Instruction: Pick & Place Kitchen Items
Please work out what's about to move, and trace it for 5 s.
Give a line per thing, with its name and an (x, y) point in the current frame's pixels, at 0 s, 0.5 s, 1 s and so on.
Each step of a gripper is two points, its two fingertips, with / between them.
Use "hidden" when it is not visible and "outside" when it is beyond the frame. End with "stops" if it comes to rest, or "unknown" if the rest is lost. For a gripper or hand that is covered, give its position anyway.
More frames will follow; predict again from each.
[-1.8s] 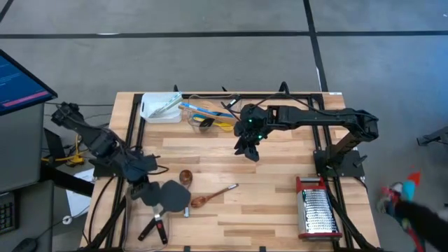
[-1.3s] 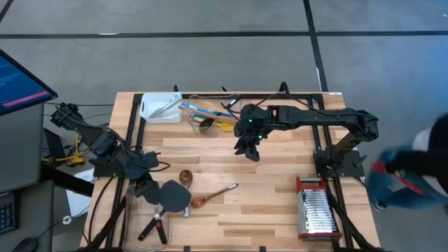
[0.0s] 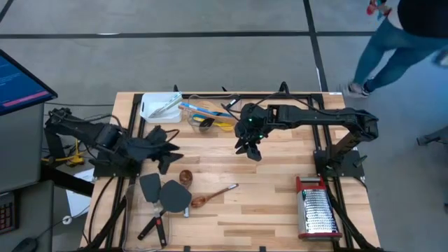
robot's left gripper: (179, 148)/(182, 155) (198, 163)/(199, 167) (200, 166)/(201, 169) (200, 165)/(202, 168) (201, 165)/(202, 168) (201, 164)/(202, 167) (203, 164)/(204, 167) (207, 153)/(208, 156) (208, 149)/(209, 151) (209, 152)/(210, 154) (212, 163)/(213, 165)
robot's right gripper: (237, 153)/(236, 148) (244, 165)/(242, 161) (244, 163)/(243, 159) (238, 161)/(237, 157) (227, 157)/(226, 153) (226, 157)/(225, 153) (226, 157)/(225, 153) (224, 155)/(223, 151) (232, 154)/(231, 150) (239, 146)/(239, 142) (261, 148)/(260, 143)

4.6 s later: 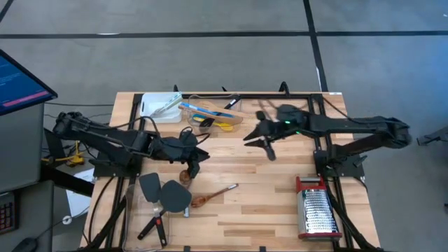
dark wooden spoon: (186, 191) (186, 191) (186, 191) (186, 191) (187, 191) (193, 187) (206, 174) (212, 167) stops
robot's left gripper: (209, 152)/(210, 154) (209, 167)/(210, 169) (192, 171)/(194, 172) (190, 175)/(190, 175) (187, 178)/(187, 178) (197, 175)/(197, 175) (212, 164)/(212, 164) (223, 155)/(223, 155) (227, 162)/(227, 162) (212, 163)/(212, 163) (196, 151)/(196, 151)
robot's right gripper: (244, 144)/(243, 140) (262, 147)/(261, 142) (261, 147)/(260, 143) (260, 144)/(260, 140) (261, 145)/(260, 140) (261, 145)/(260, 140) (261, 145)/(260, 140) (261, 145)/(260, 140) (250, 148)/(249, 144) (239, 149)/(239, 145) (225, 149)/(225, 149)

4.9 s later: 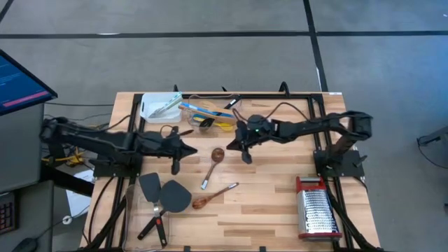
dark wooden spoon: (213, 166) (213, 166) (213, 166) (213, 166) (213, 166) (213, 161) (214, 158) (216, 156) stops
robot's right gripper: (227, 148)/(226, 147) (217, 153)/(217, 153) (216, 149)/(216, 149) (218, 151)/(218, 151) (216, 152)/(216, 152) (222, 153)/(222, 153) (227, 154)/(227, 154) (231, 153)/(231, 153) stops

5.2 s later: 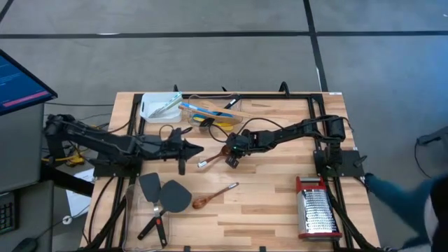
robot's left gripper: (203, 148)/(203, 148) (213, 159)/(213, 159) (206, 161)/(206, 162) (201, 154)/(204, 160) (203, 155)/(207, 162) (205, 159)/(209, 167) (208, 159)/(212, 165) stops

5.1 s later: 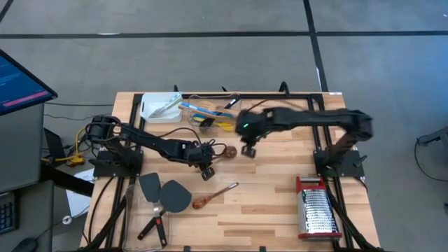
dark wooden spoon: (221, 155) (223, 151) (213, 117) (208, 108) (211, 111) stops
robot's left gripper: (211, 161)/(212, 163) (213, 156)/(214, 158) (203, 122)/(204, 123) (201, 111)/(202, 113) (203, 116)/(205, 118) (204, 117)/(205, 118) (203, 116)/(205, 118) (203, 114)/(206, 118) (201, 112)/(205, 116) (200, 108)/(205, 113) (209, 127)/(210, 133)
robot's right gripper: (241, 142)/(241, 142) (265, 135)/(265, 135) (269, 143)/(269, 143) (267, 142)/(267, 142) stops

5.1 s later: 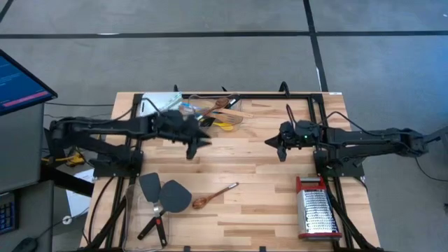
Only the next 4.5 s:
reddish wooden spoon: (213, 197) (213, 197) (213, 197) (213, 197) (213, 197) (213, 197) (213, 198) (213, 196) (213, 189) (220, 174)
robot's left gripper: (211, 136)/(211, 141) (216, 171)/(216, 174) (216, 192)/(216, 192) (214, 197)/(214, 197) stops
robot's right gripper: (265, 142)/(265, 142) (262, 156)/(262, 156) (248, 175)/(248, 175) (229, 185)/(229, 185) (228, 190)/(226, 185) (227, 192)/(225, 185) (228, 193)/(226, 188) (230, 193)/(229, 188) (230, 184)/(230, 183) (235, 173)/(235, 172)

